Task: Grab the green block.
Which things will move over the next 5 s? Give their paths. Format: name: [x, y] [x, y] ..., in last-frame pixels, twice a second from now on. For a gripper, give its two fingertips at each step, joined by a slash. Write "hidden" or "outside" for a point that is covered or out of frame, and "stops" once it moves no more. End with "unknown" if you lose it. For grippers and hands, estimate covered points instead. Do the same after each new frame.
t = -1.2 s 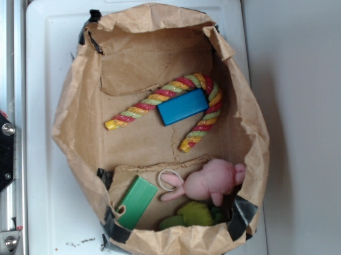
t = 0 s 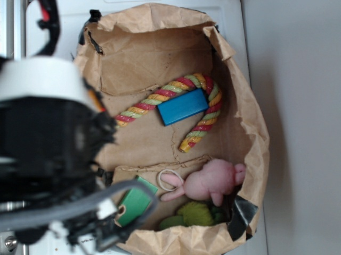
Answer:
robot's right gripper: [85, 134]/[117, 206] [128, 131]/[168, 188] [155, 128]/[193, 176] [120, 152]/[159, 194] [111, 163]/[149, 207] [111, 164]/[149, 207] [128, 154]/[169, 195] [151, 132]/[196, 166] [143, 148]/[184, 182] [131, 181]/[168, 218] [130, 195]/[168, 233]

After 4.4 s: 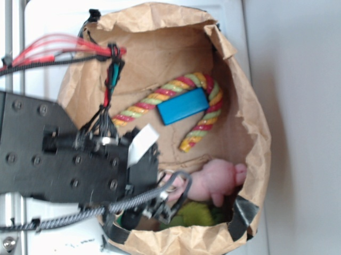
green block: [135, 203] [135, 203] [135, 203] hidden hidden hidden hidden hidden [152, 161] [151, 149] [149, 127]
robot's right gripper: [134, 174]/[172, 210] [130, 194]/[167, 232] [130, 205]/[168, 244] [135, 215]/[172, 253] [139, 215]/[174, 253] [143, 210]/[177, 247] [147, 206]/[176, 236] [152, 206]/[177, 232] [170, 158]/[197, 186] [176, 126]/[198, 163] [174, 102]/[196, 144]

